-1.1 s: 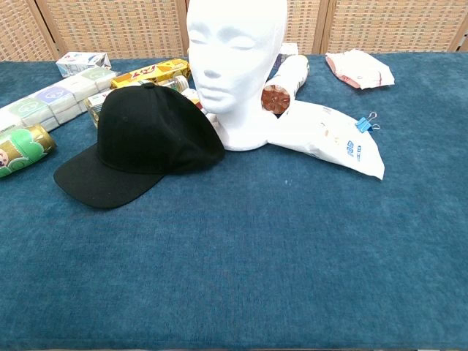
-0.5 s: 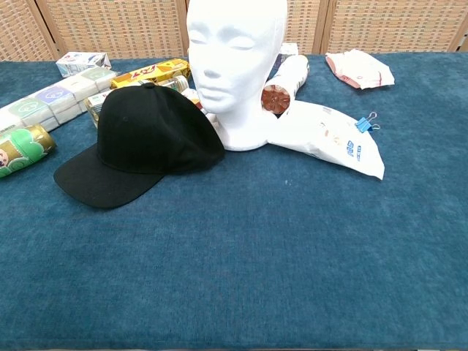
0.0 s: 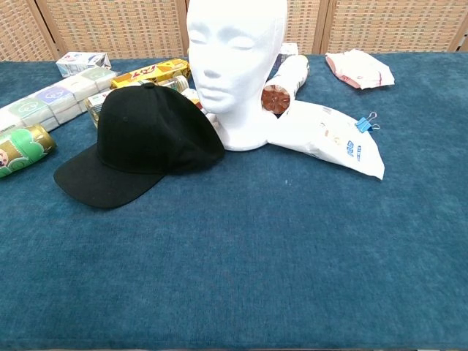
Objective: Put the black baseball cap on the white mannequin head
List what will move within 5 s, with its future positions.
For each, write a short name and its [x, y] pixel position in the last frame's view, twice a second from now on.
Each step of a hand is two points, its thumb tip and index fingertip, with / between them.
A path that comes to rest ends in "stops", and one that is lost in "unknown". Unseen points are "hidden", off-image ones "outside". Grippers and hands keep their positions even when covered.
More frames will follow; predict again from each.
black baseball cap: [140, 143] [140, 143] [140, 143] [140, 142] [162, 130] [167, 115] [165, 99] [111, 105] [104, 31] [146, 1] hidden
white mannequin head: [236, 64] [236, 64] [236, 64] [236, 64] [236, 64] [240, 62] [244, 58] [240, 64] stops
left robot hand: outside outside [53, 195]/[56, 173] [72, 197]/[74, 173] [99, 179]/[97, 157] [106, 152]/[112, 132] [107, 117]/[120, 105] [64, 95]/[70, 67] outside outside outside

